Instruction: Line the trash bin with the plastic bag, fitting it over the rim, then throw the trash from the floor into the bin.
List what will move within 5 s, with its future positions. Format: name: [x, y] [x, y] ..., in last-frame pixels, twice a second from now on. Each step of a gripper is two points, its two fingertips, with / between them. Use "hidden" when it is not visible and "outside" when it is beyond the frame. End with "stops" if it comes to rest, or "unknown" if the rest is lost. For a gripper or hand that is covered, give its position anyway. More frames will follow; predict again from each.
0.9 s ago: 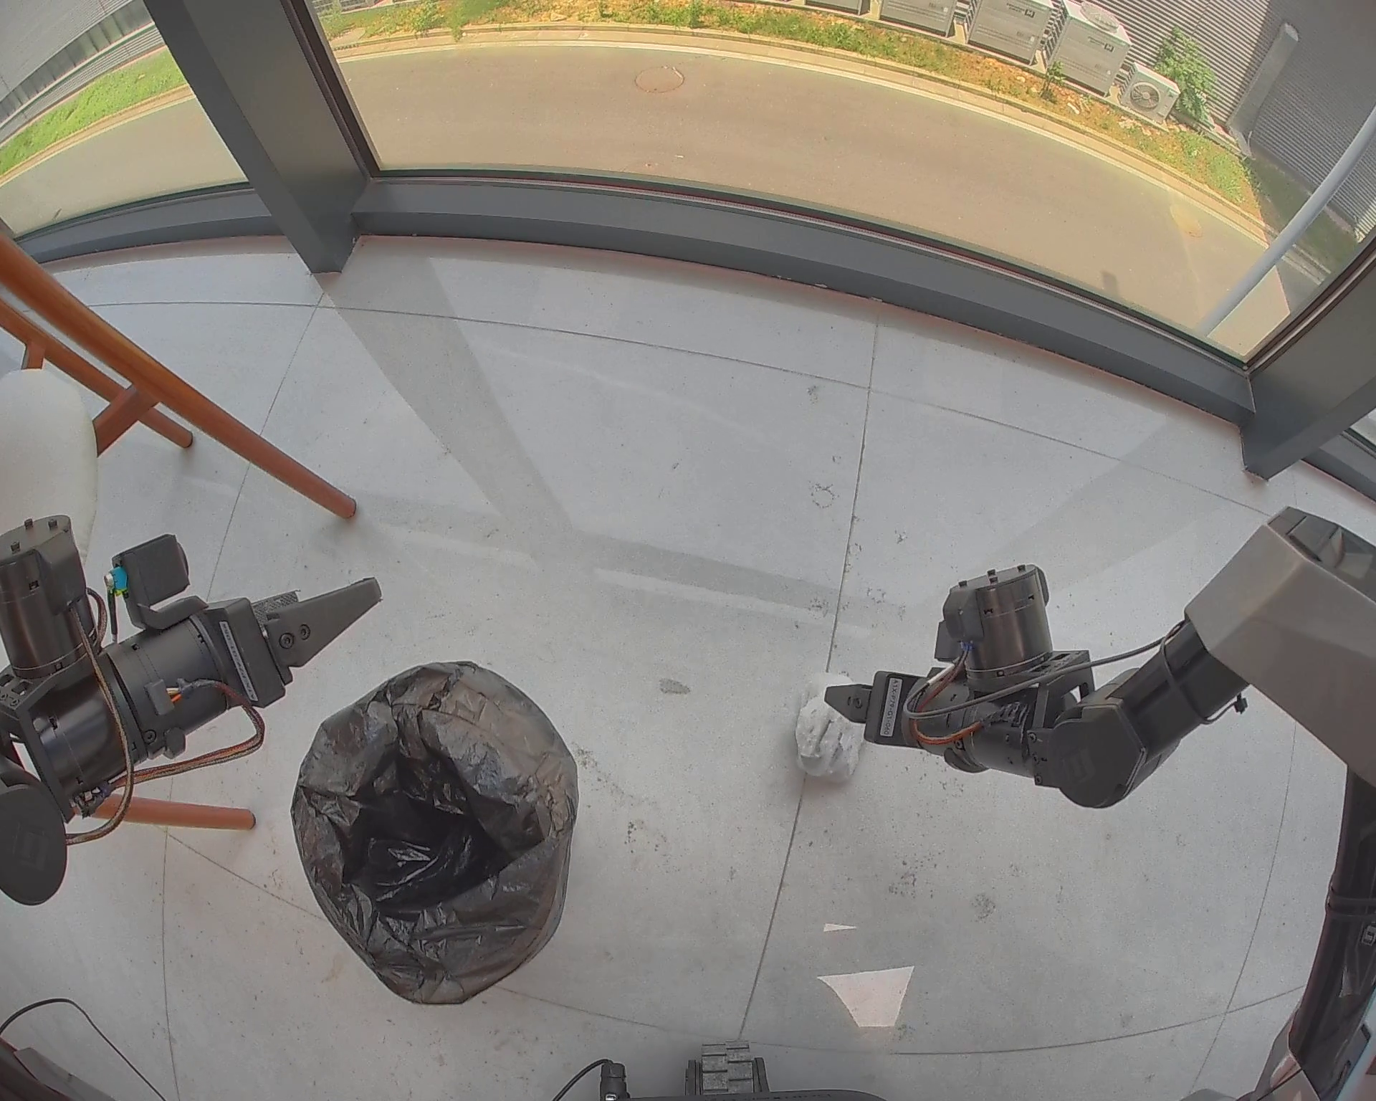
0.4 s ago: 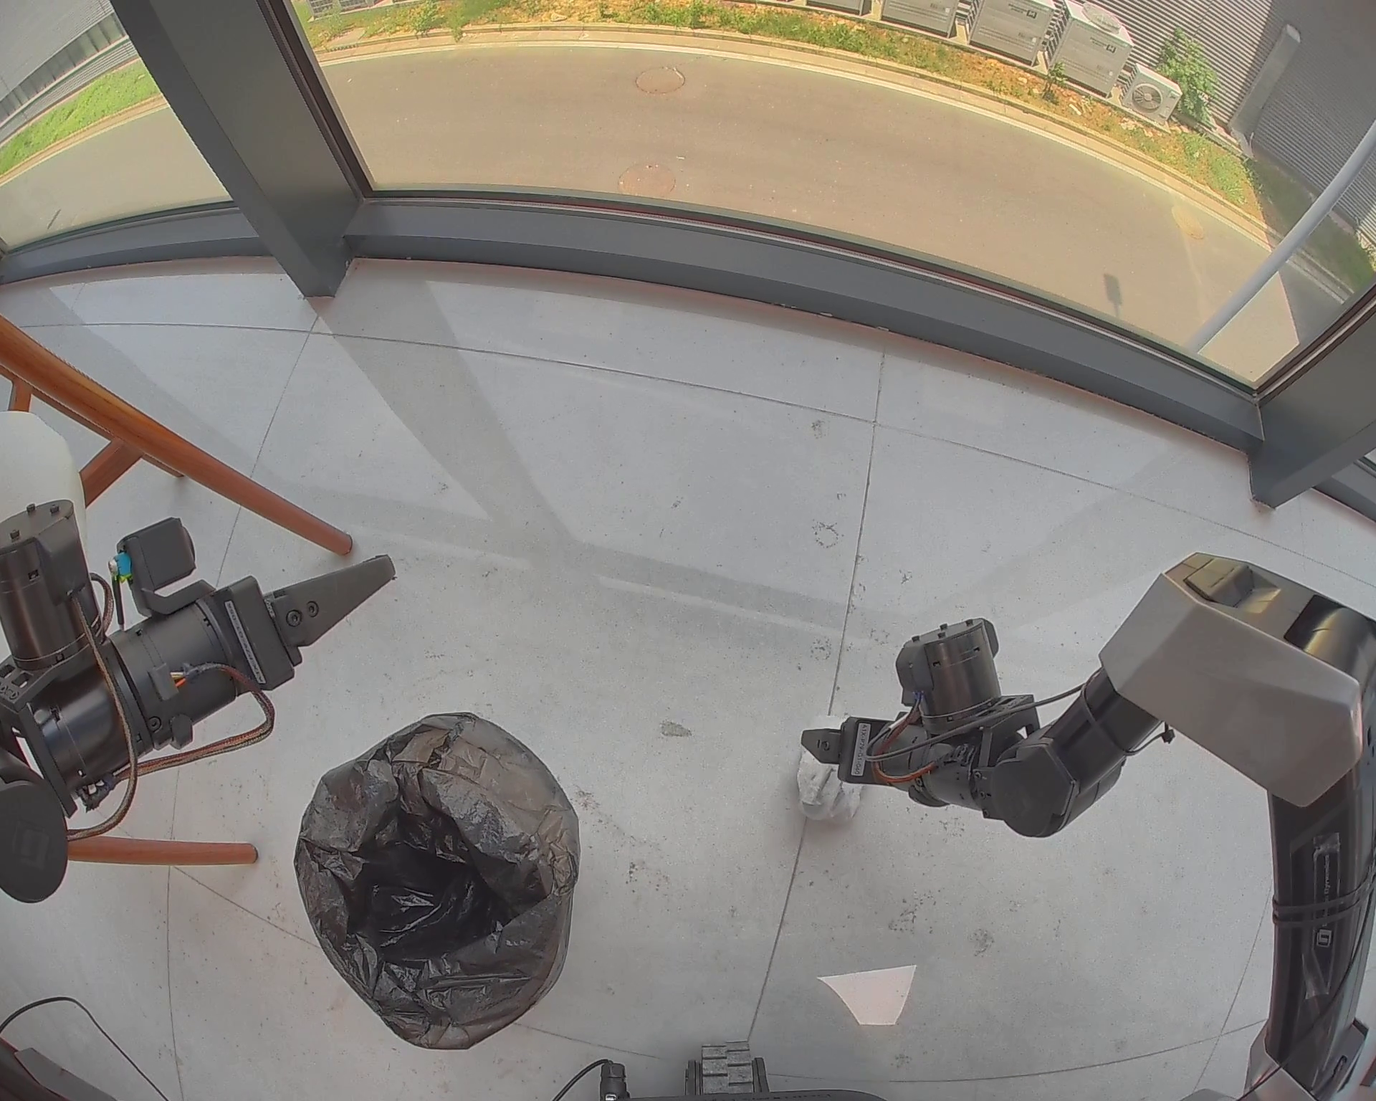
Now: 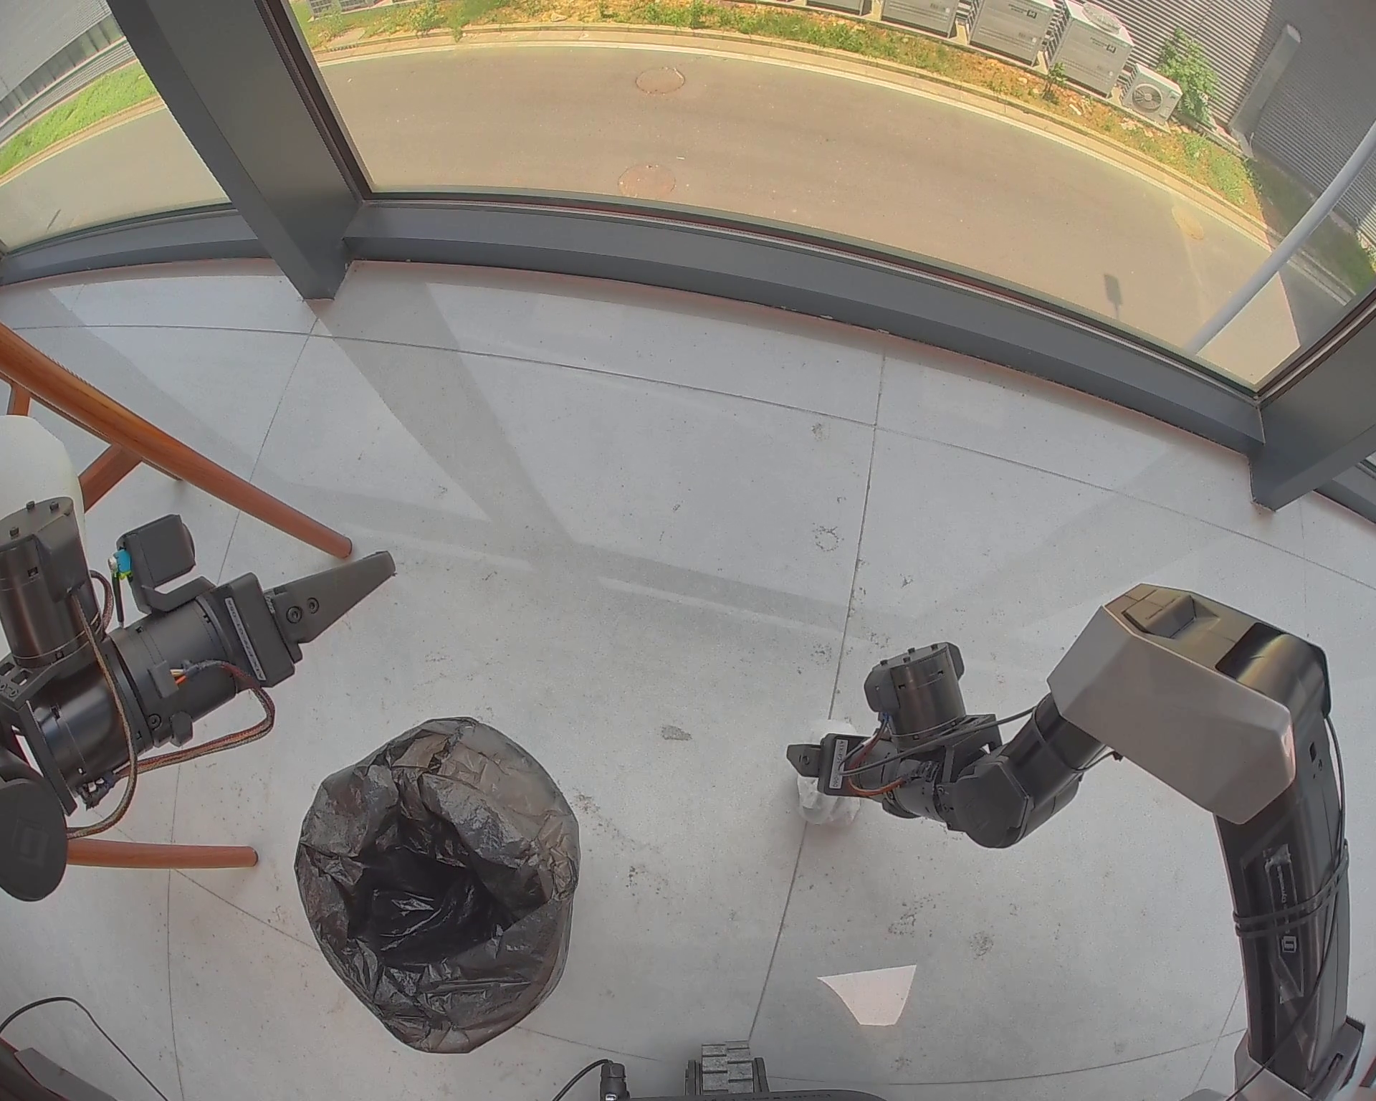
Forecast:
crumpled white plastic trash: [830, 774] [830, 774] [828, 774] [825, 767] [821, 759] [858, 731] [830, 725] [776, 731] [712, 788] [657, 809] [639, 775]
robot's left gripper: [312, 587]/[387, 564] [299, 574]/[378, 545] [300, 573]/[378, 544] [300, 575]/[379, 546] [301, 576]/[379, 548] [312, 586]/[391, 561] [328, 606]/[408, 594] [323, 602]/[404, 593] [322, 586]/[403, 577] [322, 577]/[402, 567] [319, 563]/[399, 553]
robot's right gripper: [794, 756]/[883, 764] [778, 758]/[865, 766] [780, 764]/[866, 772] [823, 768]/[827, 768] [830, 753]/[834, 754] [878, 720]/[882, 721] [867, 704]/[872, 707] [823, 709]/[828, 713] [758, 778]/[764, 781] [683, 781]/[689, 783] [640, 754]/[713, 783]

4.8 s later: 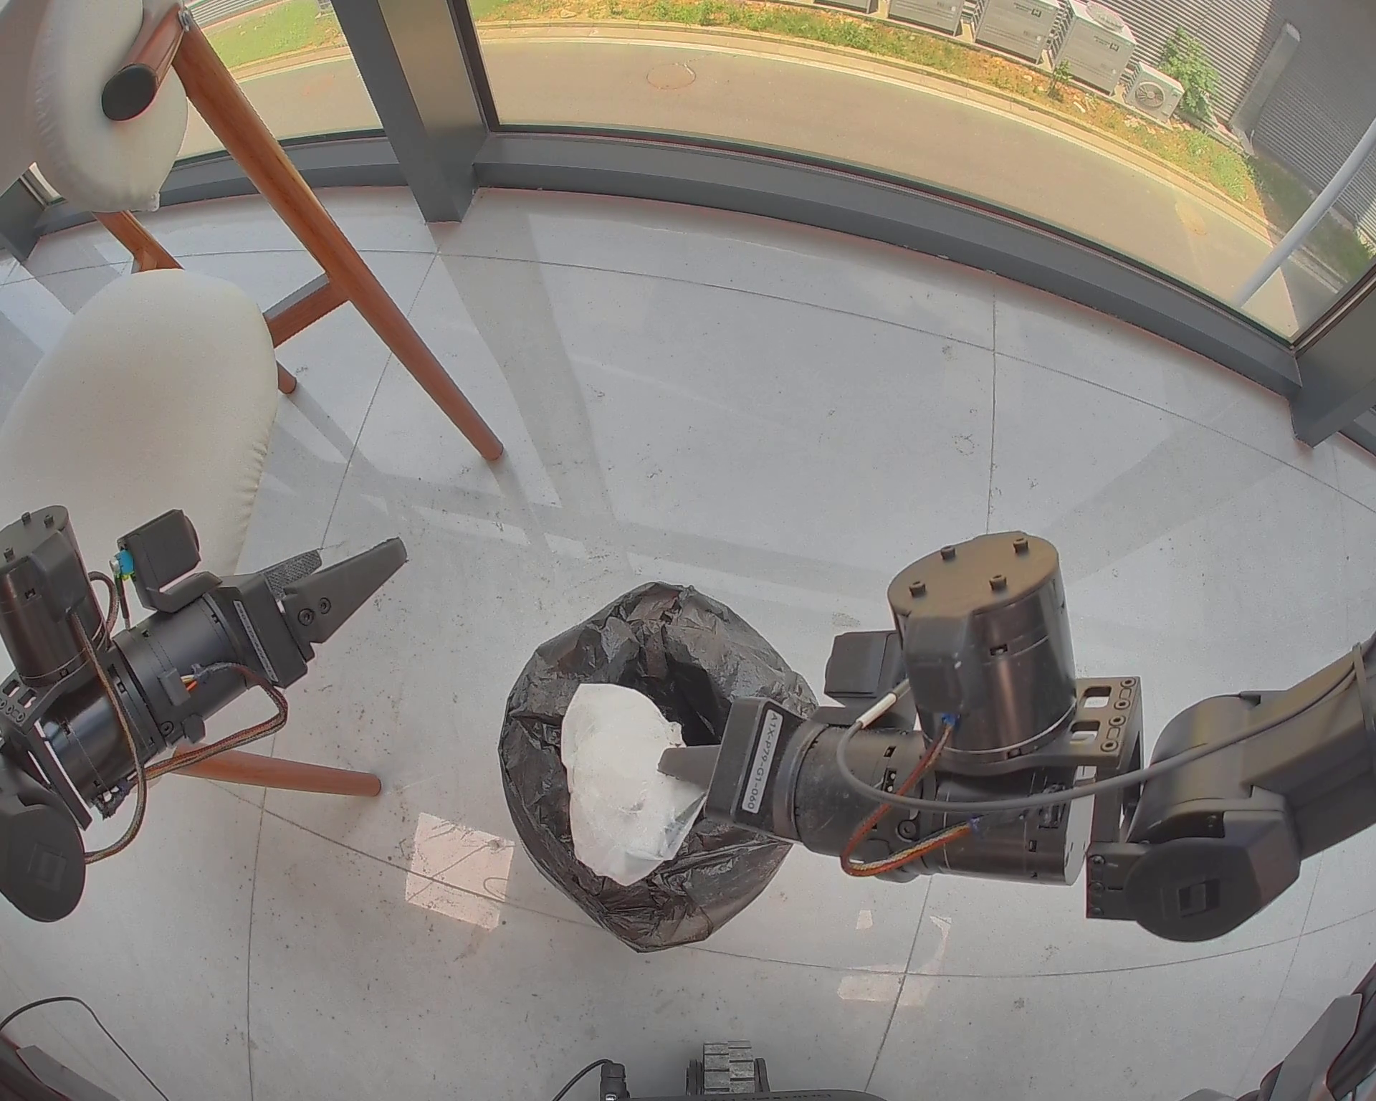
crumpled white plastic trash: [630, 781] [651, 767] stops
robot's left gripper: [319, 561]/[398, 551] [320, 576]/[400, 568] [319, 585]/[400, 577] [323, 541]/[406, 532] [190, 554]/[280, 550] [53, 704]/[129, 712] [18, 847]/[84, 901] [94, 921]/[202, 1001] [80, 931]/[181, 986] stops
robot's right gripper: [665, 768]/[672, 770] [626, 734]/[745, 784] [665, 722]/[780, 776] [865, 603]/[946, 683] [1177, 597]/[1219, 626] [1338, 671]/[1369, 669] [1323, 846]/[1375, 794] [1280, 941]/[1350, 869] [1287, 933]/[1361, 864] [1310, 904]/outside [1287, 928]/[1362, 872]

